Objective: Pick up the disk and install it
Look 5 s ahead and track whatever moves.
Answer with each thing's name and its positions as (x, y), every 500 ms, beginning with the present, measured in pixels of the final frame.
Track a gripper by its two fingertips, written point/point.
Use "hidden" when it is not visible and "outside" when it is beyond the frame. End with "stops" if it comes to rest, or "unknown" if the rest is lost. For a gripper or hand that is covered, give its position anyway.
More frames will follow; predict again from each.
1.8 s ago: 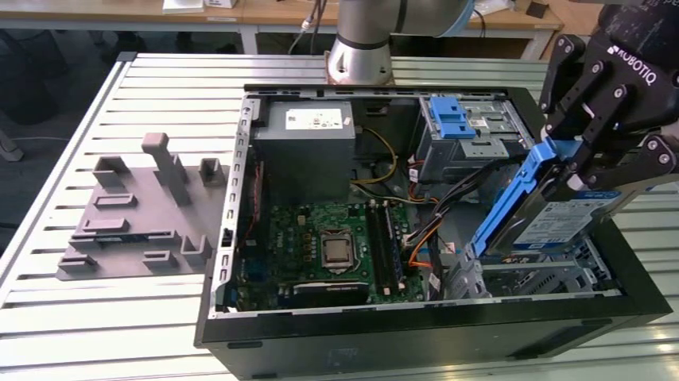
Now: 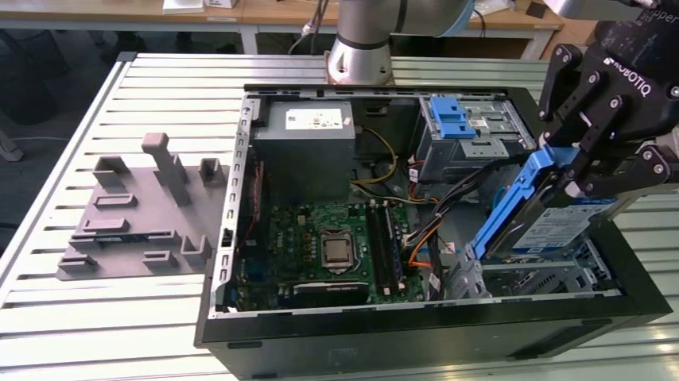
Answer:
hard drive in blue caddy: (559, 214) (559, 215) (558, 216) (557, 217) (555, 218) (554, 220) (552, 222) (550, 223) (548, 225) (517, 262) (504, 277)
gripper: (540, 175)/(554, 199) (540, 176)/(553, 201) (539, 178)/(553, 202) (538, 179)/(551, 203) (537, 181)/(550, 205) (535, 184)/(548, 208) (534, 185)/(546, 209) (532, 187)/(545, 211) (531, 188)/(544, 213) (528, 184)/(546, 220) (526, 189)/(542, 220)

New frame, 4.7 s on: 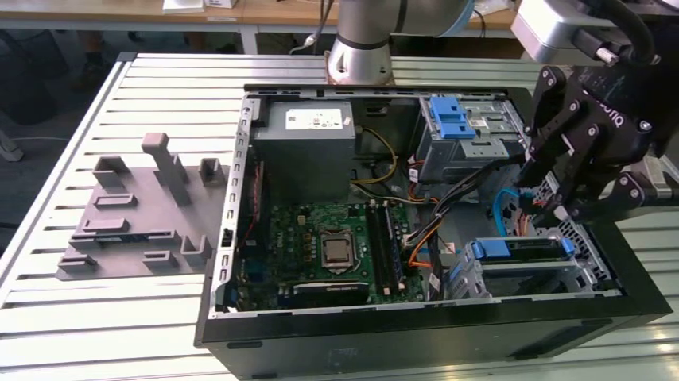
gripper: (527, 185)/(545, 221) (527, 193)/(540, 219) (529, 205)/(533, 213) (529, 211)/(529, 211) (527, 212)/(527, 213) (526, 214)/(526, 215) (525, 215)/(525, 216) (527, 214)/(527, 215) (532, 211)/(533, 212) (540, 209)/(540, 209) (547, 206)/(547, 207)

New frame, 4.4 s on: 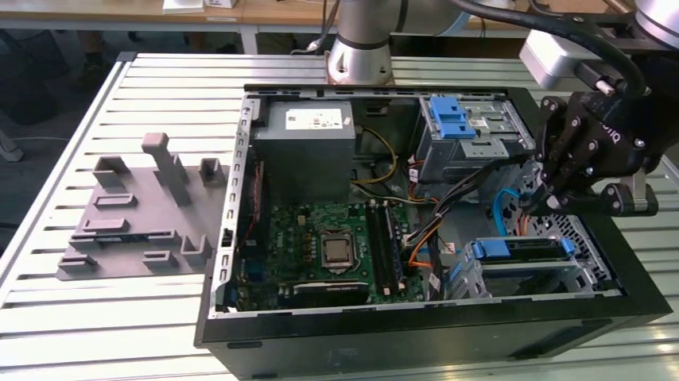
gripper: (538, 209)/(539, 210) (546, 207)/(546, 207) (551, 206)/(552, 206) (552, 205)/(553, 206) (553, 204)/(553, 204) (555, 200)/(555, 200) (559, 198)/(559, 199) (560, 198)/(560, 198) (563, 199)/(563, 200) (562, 198)/(565, 206) (559, 197)/(563, 207)

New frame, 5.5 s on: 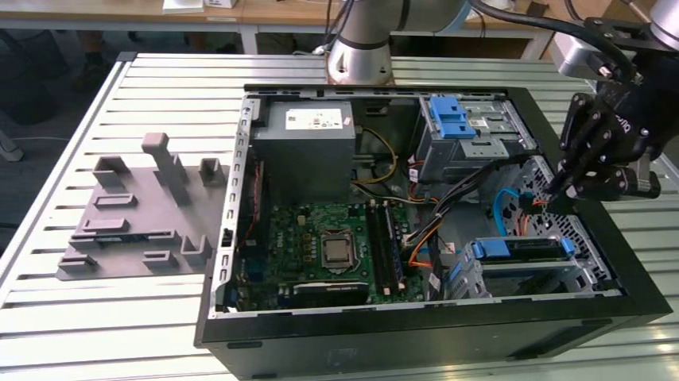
gripper: (557, 192)/(561, 202) (557, 195)/(560, 205) (554, 196)/(558, 206) (554, 199)/(558, 208) (554, 199)/(558, 209) (555, 201)/(557, 207) (554, 202)/(555, 206) (547, 202)/(548, 207) stops

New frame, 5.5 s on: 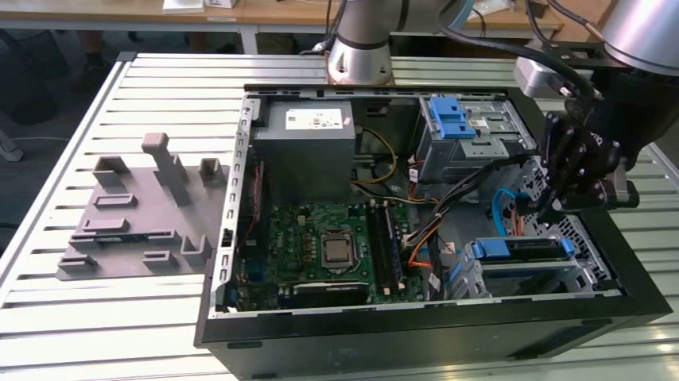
gripper: (547, 211)/(549, 215) (548, 213)/(550, 218) (548, 214)/(551, 219) (547, 215)/(550, 220) (547, 215)/(550, 220) (548, 216)/(551, 220) (551, 219)/(554, 224) (550, 222)/(553, 227) (549, 224)/(552, 229) stops

